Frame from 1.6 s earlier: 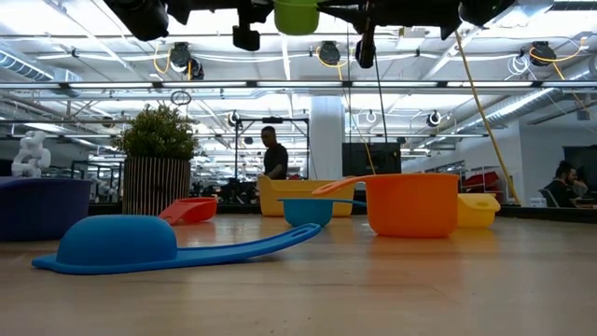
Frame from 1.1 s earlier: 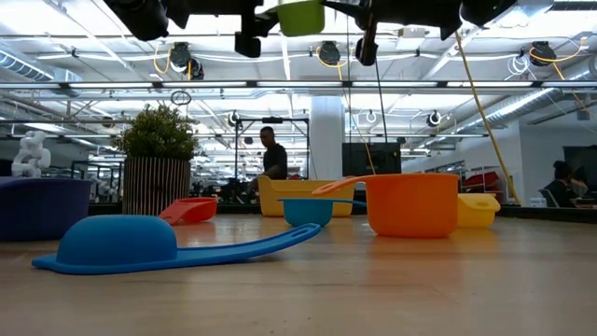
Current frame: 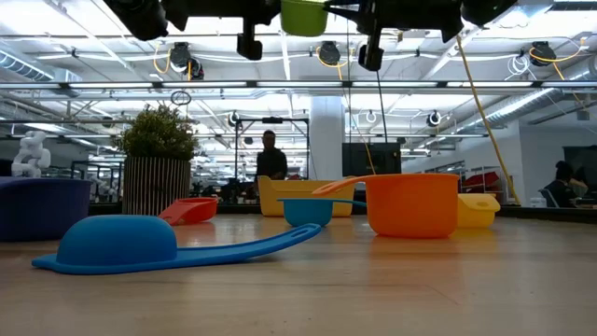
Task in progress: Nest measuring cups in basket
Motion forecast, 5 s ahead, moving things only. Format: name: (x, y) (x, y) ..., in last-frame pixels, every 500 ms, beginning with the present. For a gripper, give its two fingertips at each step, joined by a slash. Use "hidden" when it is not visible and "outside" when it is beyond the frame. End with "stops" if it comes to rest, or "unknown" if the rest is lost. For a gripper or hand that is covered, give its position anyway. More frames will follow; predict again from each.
green measuring cup: (302, 18) (287, 22) (275, 26) (272, 28) (273, 34) (276, 39) (277, 40) (278, 39) (288, 29) (302, 16) (306, 7)
robot's left gripper: outside (283, 0)/outside (256, 16)/(256, 16) (251, 17)/(251, 17) (257, 28)/(257, 28) (258, 31)/(258, 30) (258, 32)/(258, 31) (261, 36)/(262, 29) (252, 38)/(258, 13) (249, 16)/outside (260, 6)/outside
robot's right gripper: (329, 8)/(329, 9) (326, 3)/(325, 14) (327, 6)/(327, 17) (312, 19)/(311, 29) (307, 25)/(306, 35) (308, 27)/(306, 37) (307, 31)/(306, 36) (307, 35)/(307, 36) (325, 21)/(325, 21) (337, 15)/(337, 15) outside

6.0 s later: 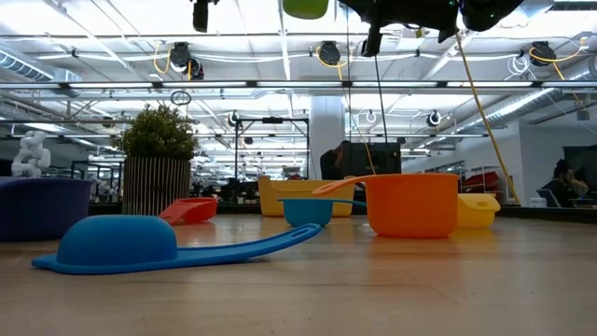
green measuring cup: (301, 1) (297, 1) (293, 0) hidden (382, 45) (387, 88) (389, 111) (389, 125) (393, 136) (402, 152) (404, 172)
robot's left gripper: outside outside outside outside outside (345, 48)/(345, 46) (350, 67)/(351, 64) (348, 84)/(349, 79) (346, 101)/(347, 93) (345, 115)/(348, 104) (344, 151)/(365, 99)
robot's right gripper: outside outside/(335, 0) outside outside outside outside outside stops

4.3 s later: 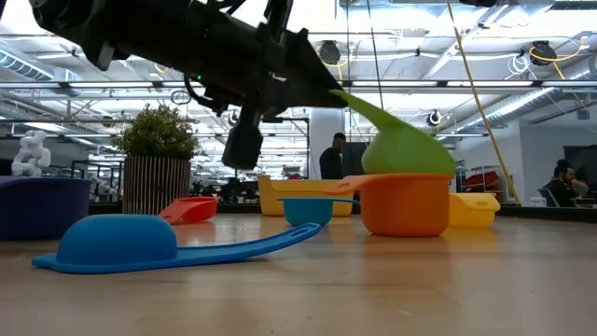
green measuring cup: (400, 147) (405, 161) (402, 189) (401, 194) (401, 194) (402, 193) (408, 193) (412, 194) stops
orange measuring cup: (399, 203) (406, 203) (409, 204) (409, 204) (409, 204) (409, 204) (416, 204) stops
shallow blue measuring cup: (154, 246) (154, 246) (144, 249) stops
robot's left gripper: (348, 103)/(348, 99) (347, 132)/(357, 100) (296, 201)/(344, 120) (341, 106)/(414, 14) (345, 102)/(412, 47) (347, 171)/(426, 126) (349, 171)/(431, 128) (348, 164)/(422, 131) (359, 217)/(446, 187) (349, 223)/(427, 202) (371, 217)/(405, 210)

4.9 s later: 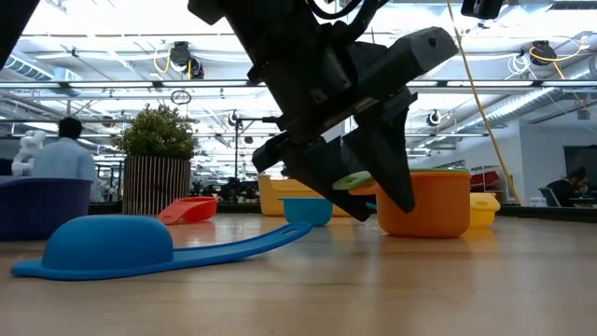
purple measuring cup: (39, 208) (39, 208) (39, 208) (39, 208) (39, 208) (39, 208) (39, 208) (39, 208) (39, 208) (56, 191) (111, 125)
robot's left gripper: (368, 217)/(408, 208) (371, 218)/(398, 214) (366, 221)/(386, 219) (291, 220)/(352, 205) (114, 185)/(151, 185) outside outside outside/(35, 190) outside/(35, 246) outside (7, 129)/(22, 135)
robot's right gripper: outside outside outside outside outside/(420, 9) outside/(411, 9) outside/(399, 4) outside outside/(433, 1) outside/(439, 3) outside/(430, 8)

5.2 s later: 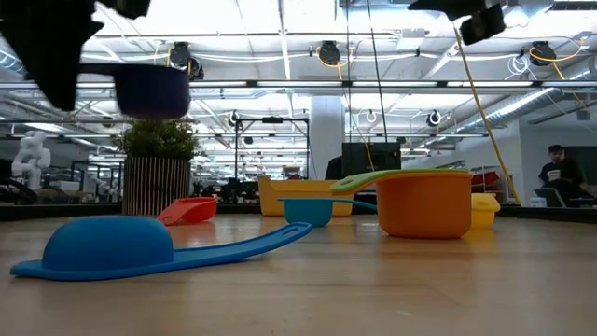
purple measuring cup: (140, 89) (197, 74) (267, 55) (307, 43) (318, 52) (325, 57) (307, 117) (271, 184) (263, 204) stops
robot's left gripper: (57, 108)/(64, 111) (137, 99)/(138, 102) (220, 90)/(229, 86) (274, 78)/(286, 69) (278, 84)/(285, 80) (281, 82)/(286, 79) (289, 77)/(293, 74) (281, 82)/(282, 81) (226, 126)/(232, 121) (210, 145)/(204, 153) (247, 156)/(244, 160)
robot's right gripper: outside/(410, 4) outside outside/(392, 3) outside/(386, 1) (376, 7)/(385, 27) (370, 16)/(382, 37) (366, 24)/(380, 46) (376, 33)/(391, 55) (384, 37)/(399, 59) (391, 38)/(407, 61) (399, 39)/(414, 63)

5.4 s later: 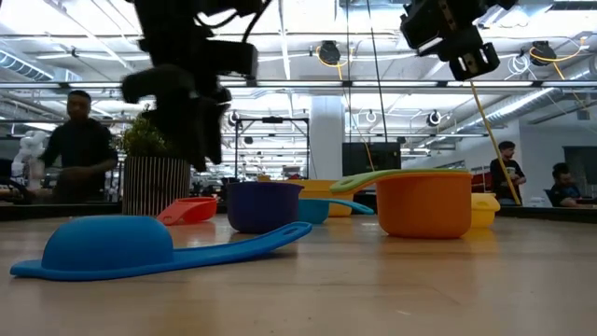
robot's left gripper: (220, 165)/(205, 172) (244, 171)/(243, 181) (279, 153)/(290, 154) (286, 143)/(291, 140) (285, 155)/(258, 168) (266, 187)/(229, 203) (269, 186)/(229, 203) (278, 193)/(241, 213) (207, 197)/(156, 207) (230, 144)/(215, 137) (230, 186)/(204, 184)
robot's right gripper: (409, 22)/(423, 48) (427, 21)/(441, 47) (431, 21)/(444, 47) (436, 19)/(449, 46) (438, 14)/(450, 41) (437, 16)/(448, 43) (435, 20)/(445, 47) (436, 21)/(447, 47) (438, 22)/(449, 49) (439, 33)/(451, 59) (431, 18)/(442, 45)

